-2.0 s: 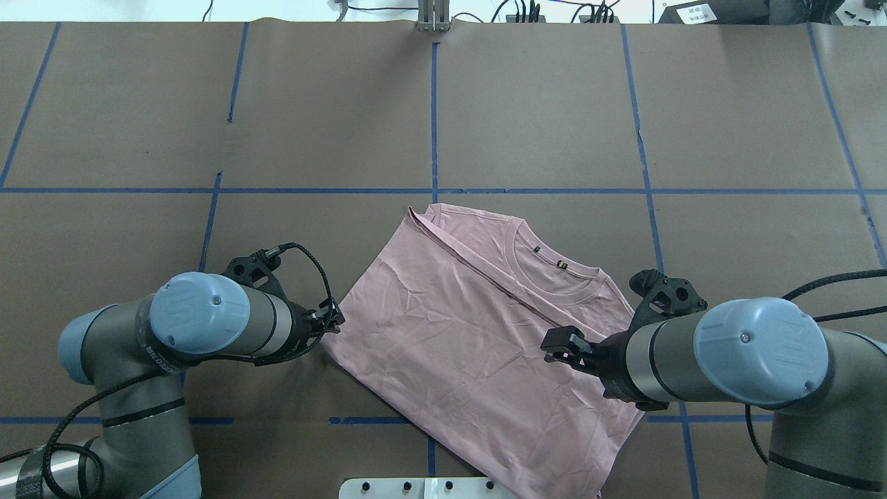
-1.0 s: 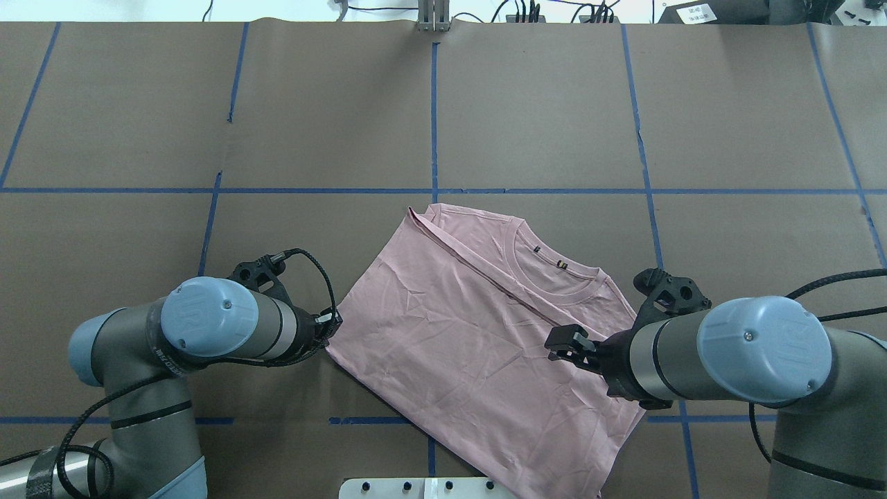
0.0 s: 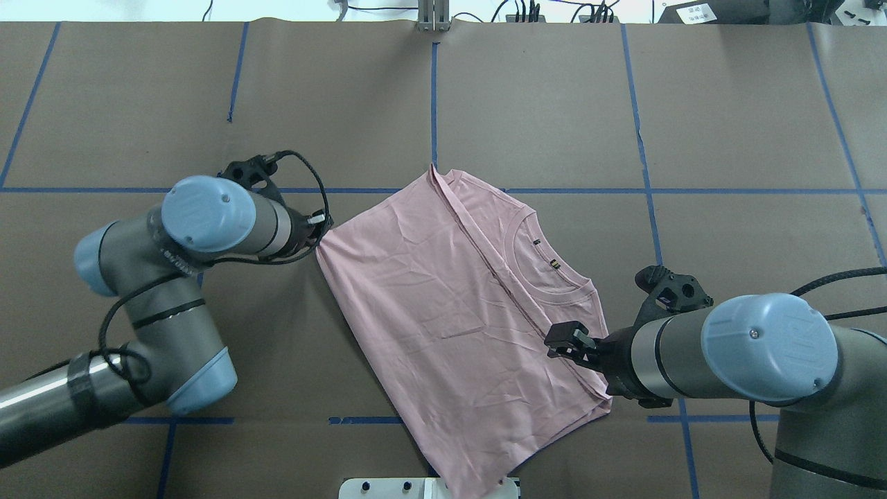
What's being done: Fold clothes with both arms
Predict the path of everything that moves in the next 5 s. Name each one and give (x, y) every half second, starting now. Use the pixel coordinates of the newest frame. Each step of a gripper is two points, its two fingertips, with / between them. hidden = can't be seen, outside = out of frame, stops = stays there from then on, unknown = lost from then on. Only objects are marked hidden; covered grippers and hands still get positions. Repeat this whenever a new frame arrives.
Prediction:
pink t-shirt: (463, 319) (418, 258) stops
robot's left gripper: (319, 201)/(320, 201) (331, 116)/(333, 115) (330, 108)/(348, 95) (325, 120)/(342, 106) stops
robot's right gripper: (554, 351)/(607, 385) (552, 340)/(605, 375) (519, 341)/(570, 374) (467, 357)/(511, 390) (467, 361)/(503, 389) (472, 359)/(503, 384) (474, 359)/(502, 381) (475, 360)/(503, 381) (479, 362)/(499, 378) (483, 366)/(494, 374) (487, 368)/(488, 369)

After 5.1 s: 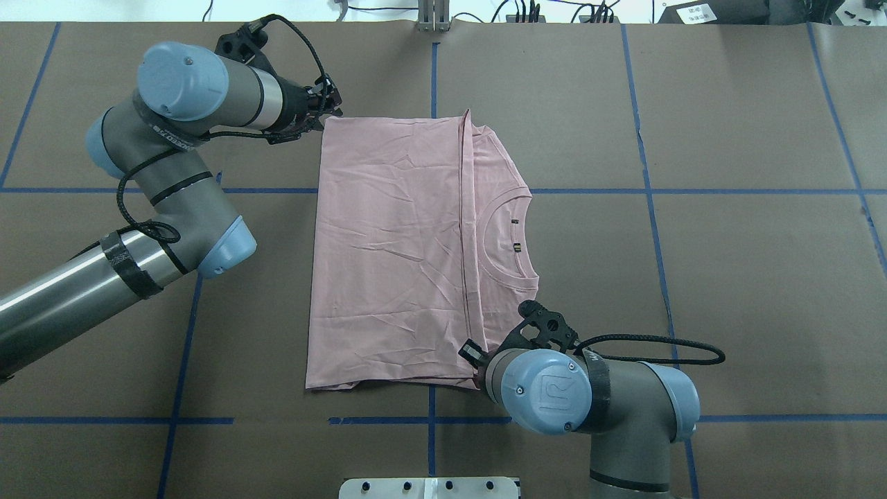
pink t-shirt: (414, 252) (415, 253) (416, 254) (417, 255) (417, 255) (417, 255) (420, 266) (426, 285) (430, 298) (432, 270) (436, 256)
robot's left gripper: (322, 124)/(339, 110) (318, 154)/(335, 138) (318, 278)/(337, 260) (306, 357)/(333, 337) (299, 381)/(328, 361) (298, 389)/(325, 370) (310, 383)/(315, 379) (312, 384)/(313, 384) (310, 385)/(311, 384) (328, 299)/(329, 298) (341, 224)/(342, 223)
robot's right gripper: (486, 368)/(488, 369) (485, 367)/(486, 368) (484, 372)/(485, 373) (485, 374)/(486, 375) (485, 374)/(487, 375) (485, 374)/(486, 375) (485, 374)/(486, 375) (493, 392)/(494, 393) (514, 403)/(515, 404) (507, 292)/(509, 293) (503, 213)/(504, 214)

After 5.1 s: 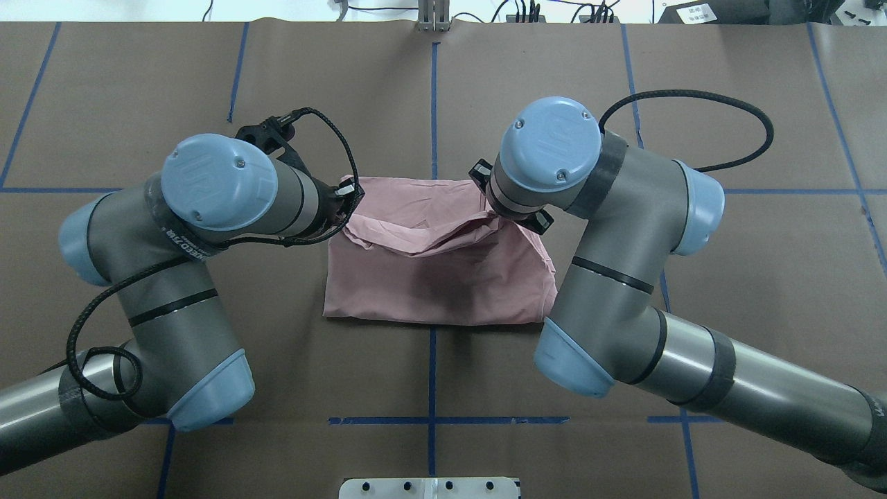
robot's left gripper: (341, 220)/(342, 219) (344, 205)/(345, 205) (318, 158)/(327, 153) (285, 151)/(327, 131) (191, 155)/(237, 151) outside/(24, 161) outside outside outside outside outside
robot's right gripper: (502, 209)/(503, 211) (491, 189)/(492, 190) (501, 158)/(509, 165) (512, 130)/(547, 155) (653, 119)/(700, 134) (841, 120)/outside outside outside outside outside outside

